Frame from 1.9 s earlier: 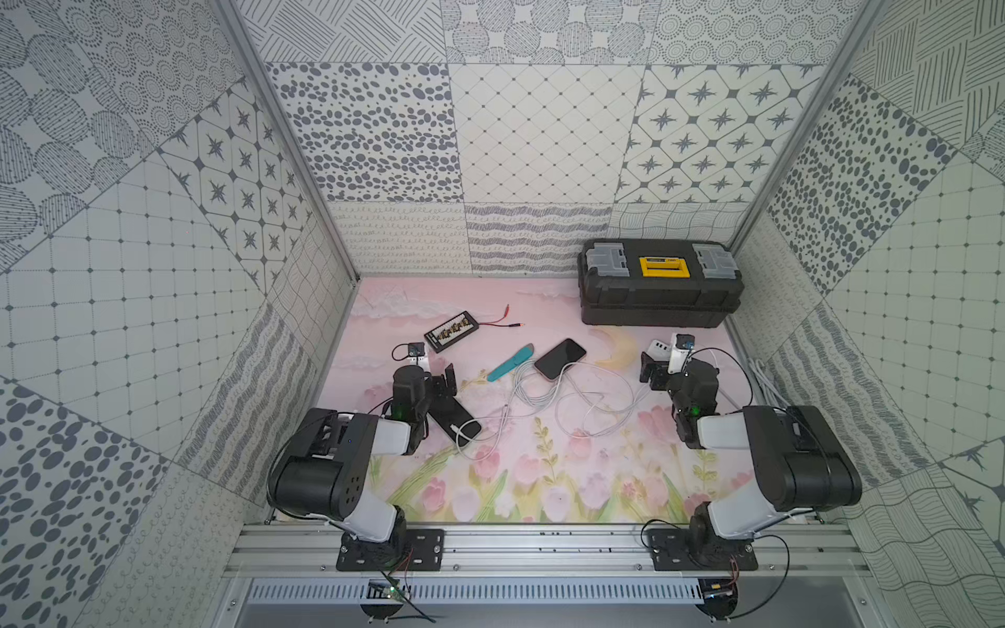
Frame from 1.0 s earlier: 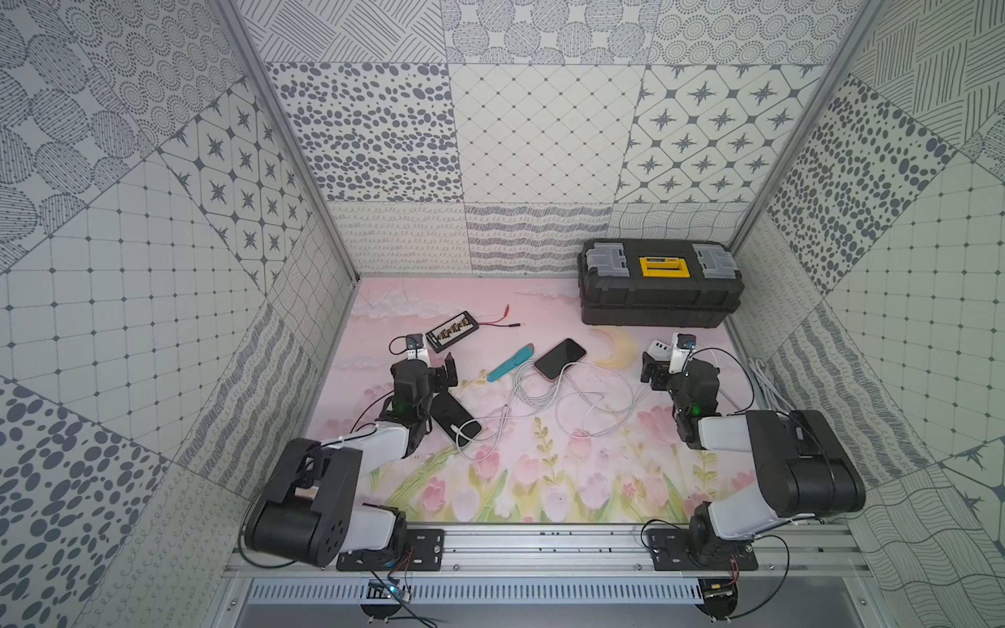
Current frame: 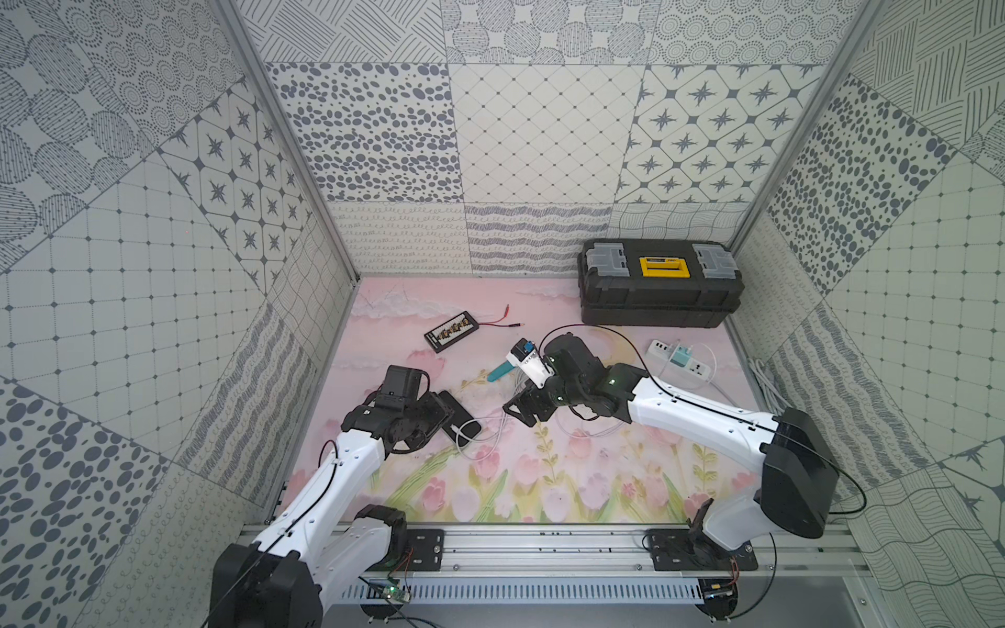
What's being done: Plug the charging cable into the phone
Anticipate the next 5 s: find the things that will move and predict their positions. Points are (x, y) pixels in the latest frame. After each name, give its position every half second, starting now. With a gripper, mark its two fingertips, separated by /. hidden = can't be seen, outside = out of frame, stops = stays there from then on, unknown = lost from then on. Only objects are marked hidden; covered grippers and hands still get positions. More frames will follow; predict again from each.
robot's left gripper: (435, 426)/(451, 410) (447, 441)/(461, 428) (445, 444)/(459, 432) (443, 447)/(457, 435) (448, 431)/(460, 421) (450, 432)/(457, 426) (452, 429)/(455, 426) (451, 396)/(455, 393) (464, 334)/(468, 332) (475, 355)/(479, 354) (477, 359)/(482, 358)
robot's right gripper: (505, 409)/(526, 386) (533, 388)/(558, 373) (541, 386)/(566, 373) (542, 389)/(567, 376) (541, 390)/(565, 377) (541, 394)/(565, 381) (540, 394)/(564, 381) (538, 395)/(561, 381) (533, 381)/(546, 358) (501, 376)/(508, 355) (481, 380)/(484, 366)

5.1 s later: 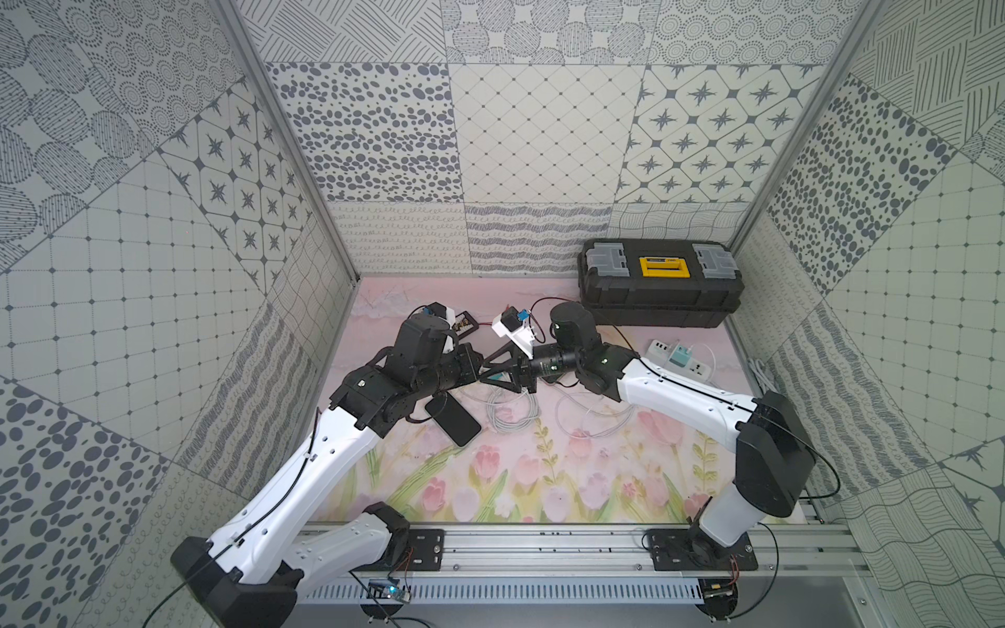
black smartphone: (454, 418) (454, 418) (454, 418) (454, 418) (454, 418) (454, 418) (455, 418) (457, 416) (452, 412) (442, 394) (440, 390)
robot's left gripper: (477, 359)/(482, 358) (478, 358)/(482, 356) (452, 366)/(489, 351) (422, 424)/(456, 396) (437, 439)/(467, 411) (440, 432)/(468, 405) (441, 428)/(466, 405) (443, 427)/(466, 406) (439, 421)/(463, 400) (426, 397)/(449, 372) (426, 397)/(447, 369)
robot's right gripper: (479, 379)/(482, 366) (475, 374)/(476, 370) (477, 372)/(478, 370) (518, 358)/(519, 357) (517, 359)/(518, 357) (516, 357)/(517, 356) (516, 358)/(517, 357) (517, 358)/(518, 357) (515, 363)/(516, 362) (493, 408)/(494, 407) (481, 429)/(482, 428)

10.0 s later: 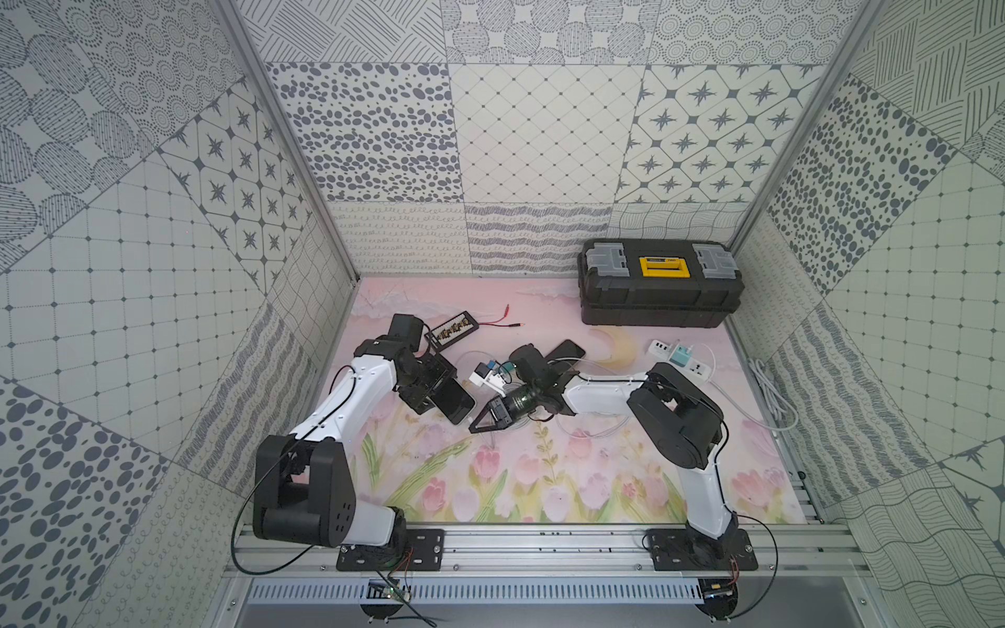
black smartphone: (448, 397) (448, 396) (448, 398) (449, 400) (449, 404) (446, 408) (439, 420) stops
robot's left gripper: (435, 404)/(456, 378) (435, 403)/(456, 377) (435, 403)/(457, 378) (437, 406)/(459, 381) (437, 409)/(459, 384) (434, 414)/(457, 390) (427, 428)/(451, 407) (422, 434)/(450, 410) (414, 423)/(444, 396) (420, 427)/(447, 400) (429, 419)/(454, 392)
robot's right gripper: (471, 430)/(472, 429) (469, 430)/(470, 429) (469, 430)/(470, 430) (470, 431)/(471, 431) (468, 429)/(472, 428) (485, 420)/(493, 417) (507, 383)/(516, 382) (523, 377)/(538, 377) (531, 380)/(543, 378) (512, 374)/(525, 368) (505, 375)/(516, 370)

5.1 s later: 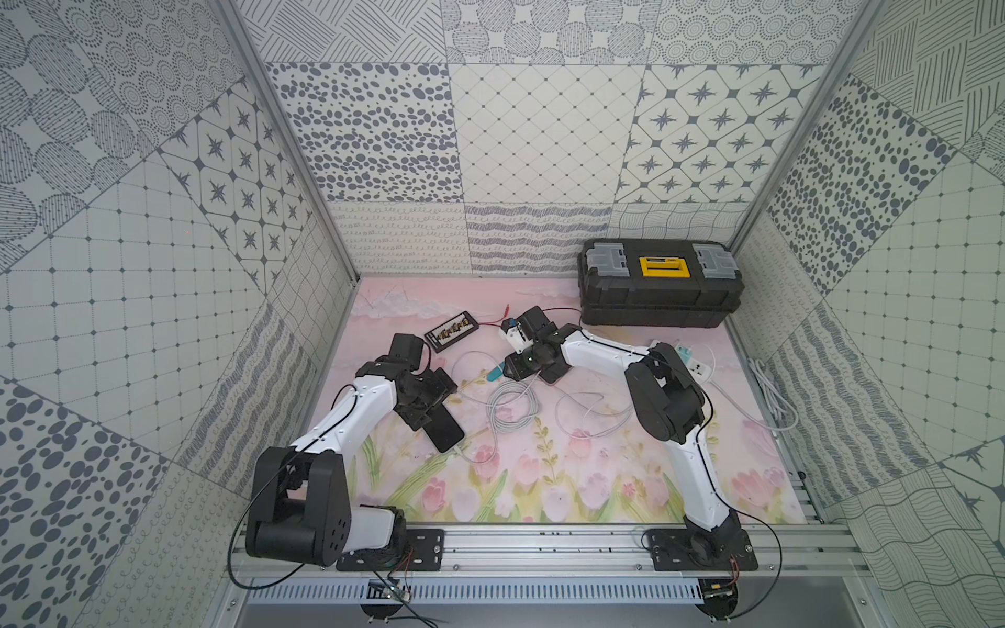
robot's left gripper: (430, 418)/(455, 391) (430, 417)/(455, 390) (428, 405)/(453, 378) (432, 370)/(459, 348) (459, 359)/(485, 372) (496, 361)/(508, 387) (502, 370)/(508, 388) (505, 379)/(505, 380) (488, 373)/(489, 374) (486, 363)/(487, 362) (485, 344)/(486, 344)
robot's right gripper: (503, 374)/(514, 369) (497, 381)/(504, 376) (497, 373)/(498, 372) (500, 364)/(501, 363) (512, 384)/(513, 382) (518, 388)/(518, 386) (522, 394)/(522, 392) (524, 394)/(524, 392) (542, 335)/(557, 316) (534, 327)/(541, 330) (500, 324)/(506, 333)

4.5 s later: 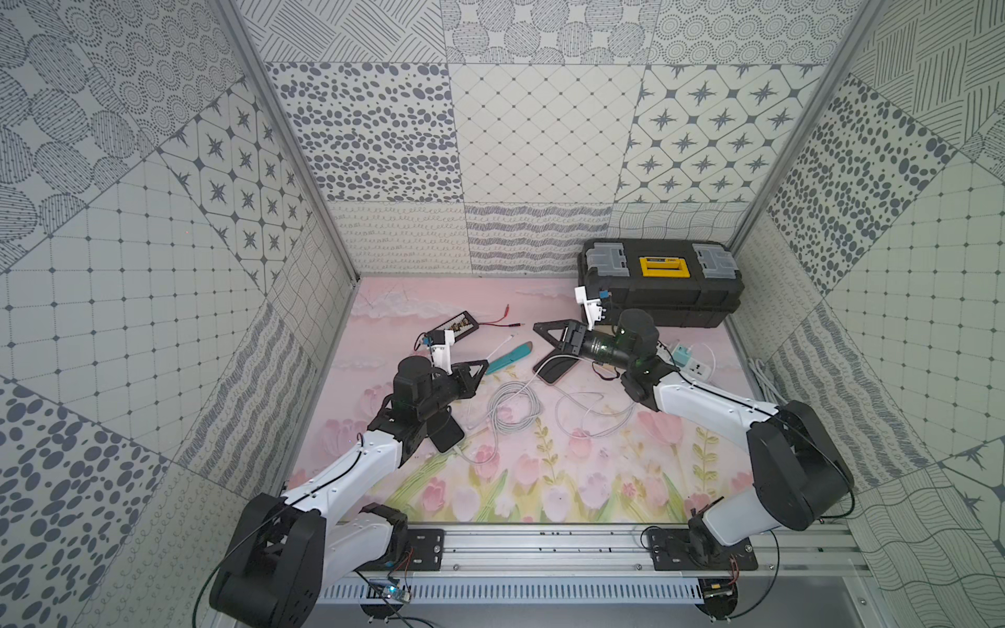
robot's left gripper: (486, 363)/(487, 362) (485, 344)/(486, 344) (483, 340)/(484, 340) (478, 336)/(479, 336) (478, 337)/(479, 337) (478, 338)/(478, 338) (477, 338)/(478, 338) (477, 338)/(478, 338) (477, 338)/(478, 338) (470, 343)/(489, 342) (445, 333)/(472, 323)
robot's right gripper: (534, 327)/(541, 330) (500, 324)/(506, 333) (496, 321)/(500, 328) (498, 309)/(504, 317) (484, 312)/(490, 318) (484, 305)/(488, 310) (484, 307)/(486, 309) (483, 307)/(486, 310) (484, 309)/(485, 310) (482, 305)/(482, 305) (524, 338)/(525, 337)

